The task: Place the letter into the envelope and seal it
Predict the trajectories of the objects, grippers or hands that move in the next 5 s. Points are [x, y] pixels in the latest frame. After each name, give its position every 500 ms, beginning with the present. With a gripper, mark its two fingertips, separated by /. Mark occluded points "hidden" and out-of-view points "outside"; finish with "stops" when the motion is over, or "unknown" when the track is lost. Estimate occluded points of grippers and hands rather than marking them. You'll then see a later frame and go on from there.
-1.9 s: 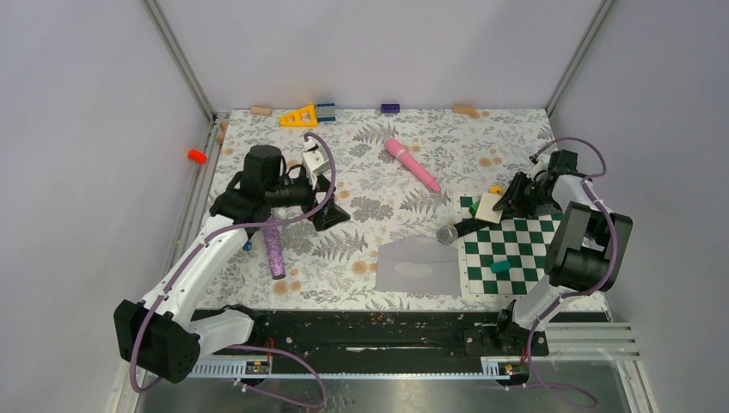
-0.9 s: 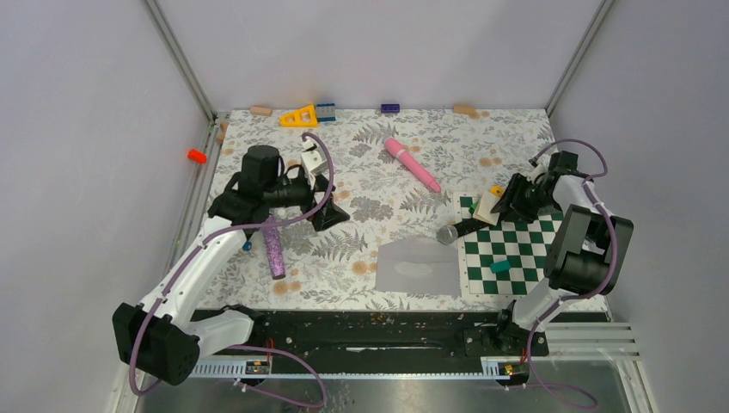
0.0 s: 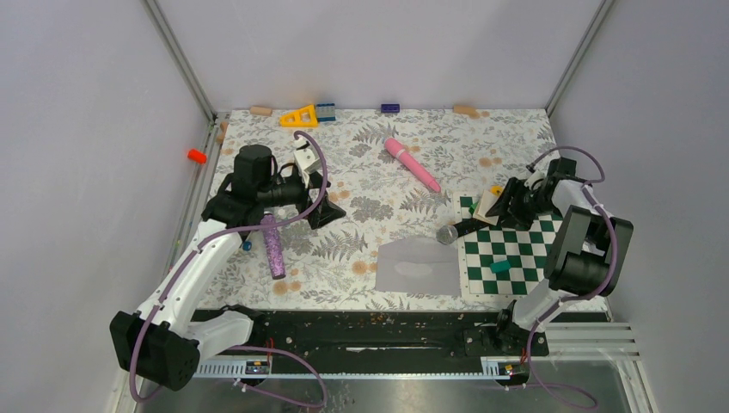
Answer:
robot's right gripper: [487, 214]/[501, 224] [488, 216]/[497, 224] [491, 219]/[493, 221] [492, 221]/[494, 223] [492, 221]/[494, 223] [493, 223]/[495, 225] [494, 226]/[495, 227] [495, 227]/[496, 229] [495, 224]/[496, 225] [498, 227]/[499, 229] [495, 230]/[499, 236]

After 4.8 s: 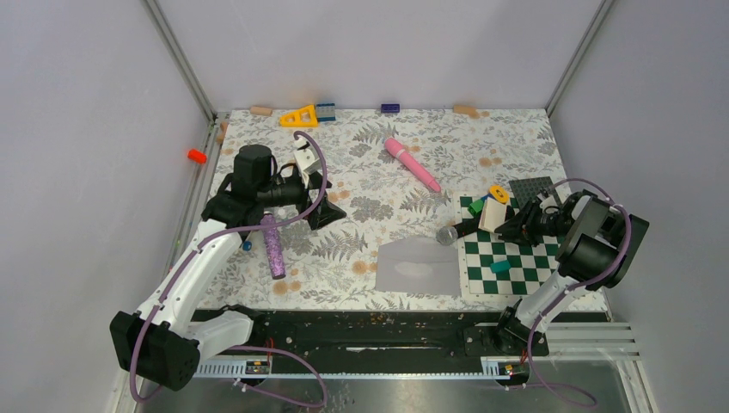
robot's left gripper: [332, 185]/[346, 212] [332, 185]/[346, 212] [332, 185]/[346, 212] [332, 185]/[346, 212] [332, 185]/[346, 212] [333, 186]/[346, 214] [350, 201]/[360, 231] [368, 221]/[376, 251] [379, 226]/[388, 257] [378, 235]/[386, 267] [381, 251]/[383, 284]
robot's right gripper: [496, 231]/[499, 236] [496, 228]/[500, 234] [496, 222]/[499, 229] [492, 220]/[496, 226] [492, 223]/[497, 231] [498, 219]/[508, 227] [500, 222]/[514, 229] [491, 219]/[503, 216] [481, 220]/[494, 210] [482, 209]/[495, 201] [479, 218]/[496, 205]

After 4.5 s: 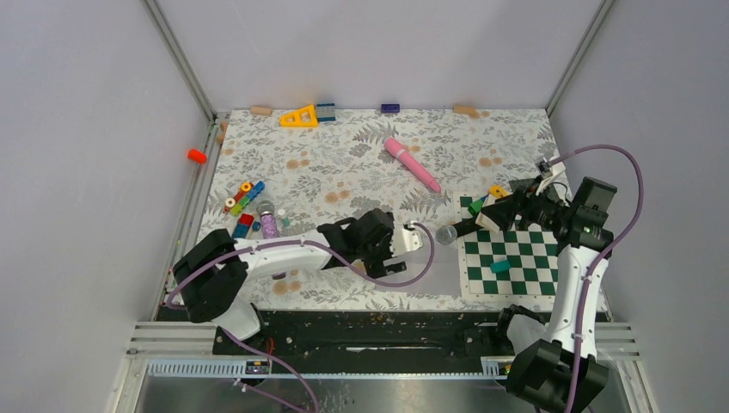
grey envelope: [418, 267] [418, 267] [417, 267] [408, 267] [389, 264] [377, 257] [374, 253] [374, 253] [373, 248] stops
robot's left gripper: [378, 235]/[386, 267] [382, 251]/[383, 284] [388, 249]/[386, 282] [373, 242]/[370, 275] [352, 227]/[349, 259] [342, 196]/[344, 226] [327, 174]/[343, 202] [332, 208]/[341, 238] [340, 208]/[347, 237] [342, 201]/[350, 230] [342, 194]/[358, 223]
robot's right gripper: [482, 208]/[495, 200] [479, 219]/[496, 206] [479, 229]/[496, 214] [477, 237]/[493, 221] [473, 240]/[488, 224] [461, 249]/[474, 231] [451, 235]/[462, 221] [449, 229]/[461, 214] [450, 230]/[463, 215] [451, 229]/[465, 214] [487, 210]/[502, 209]

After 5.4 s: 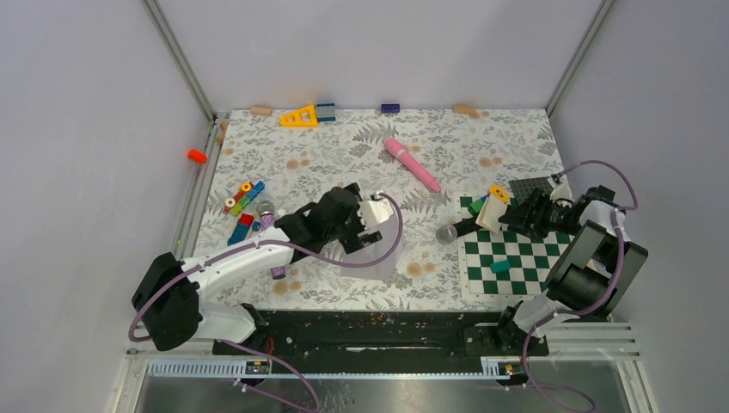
cream folded letter: [492, 213] [492, 213] [492, 213] [492, 213] [492, 213] [492, 213] [492, 213] [493, 210] [494, 206] [487, 189] [466, 184]
robot's left gripper: [349, 204]/[363, 235] [349, 247]/[350, 281] [360, 244]/[361, 277] [363, 238]/[366, 270] [361, 224]/[368, 259] [359, 225]/[365, 260] [357, 225]/[363, 260] [356, 225]/[362, 260] [356, 225]/[362, 259] [357, 172]/[374, 207] [389, 164]/[413, 185]
robot's right gripper: [499, 219]/[508, 226] [500, 219]/[508, 227] [500, 217]/[508, 226] [500, 214]/[507, 223] [499, 218]/[505, 230] [494, 216]/[501, 229] [493, 214]/[498, 226] [494, 215]/[496, 221] [495, 216]/[495, 216] [497, 194]/[497, 194] [464, 186]/[464, 186]

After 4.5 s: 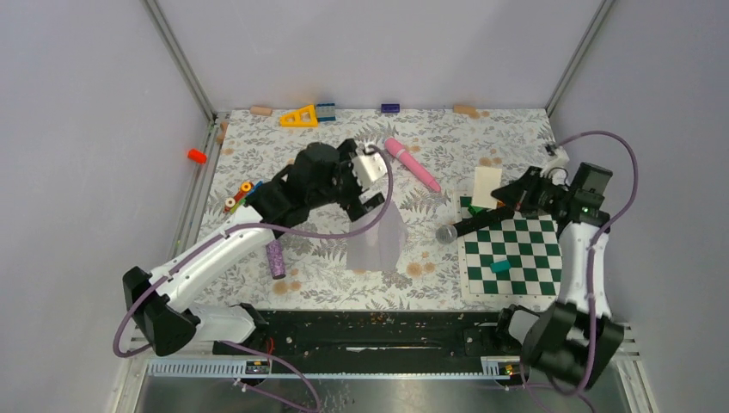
cream folded letter: [486, 187] [464, 184] [442, 181] [423, 183] [412, 184] [411, 181] [401, 177] [381, 184] [378, 229] [376, 251] [379, 258]
robot's left gripper: [359, 167]/[377, 201] [389, 167]/[414, 185] [385, 186]/[409, 180] [390, 185]/[412, 175] [391, 184]/[407, 177] [395, 180]/[401, 177] [394, 178]/[394, 178] [368, 167]/[369, 167] [370, 224]/[370, 224] [371, 244]/[371, 244] [373, 249]/[373, 250]
robot's right gripper: [493, 192]/[493, 192] [462, 186]/[462, 186] [449, 184]/[449, 184] [428, 191]/[428, 191] [414, 192]/[414, 192] [417, 185]/[417, 185] [413, 192]/[423, 178] [430, 200]/[447, 165] [405, 253]/[407, 224] [392, 258]/[393, 243] [388, 252]/[388, 240]

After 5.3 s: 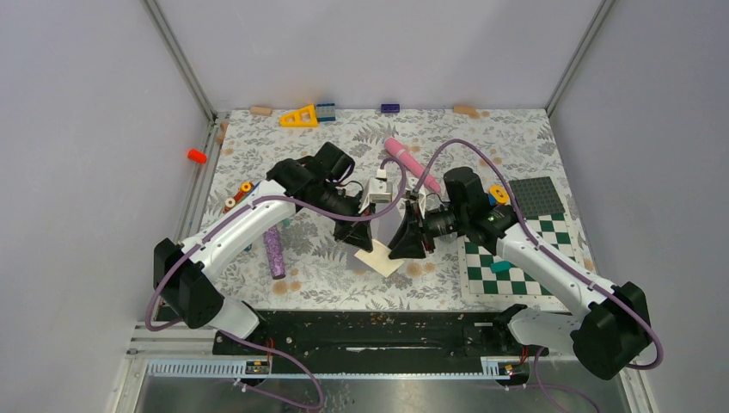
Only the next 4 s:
cream folded letter: [379, 258] [380, 259] [383, 240] [393, 230] [400, 227] [393, 231] [390, 232] stops
robot's left gripper: [373, 250]/[373, 250] [374, 250]/[374, 251] [357, 210]/[364, 232] [339, 213]/[358, 216] [339, 224]/[359, 220] [339, 228]/[359, 223] [341, 228]/[361, 223] stops
robot's right gripper: [388, 256]/[388, 248] [388, 256]/[388, 256] [392, 240]/[392, 240] [400, 220]/[400, 220] [407, 227]/[407, 227] [399, 230]/[399, 230] [397, 233]/[397, 233] [394, 233]/[394, 233] [390, 236]/[390, 236]

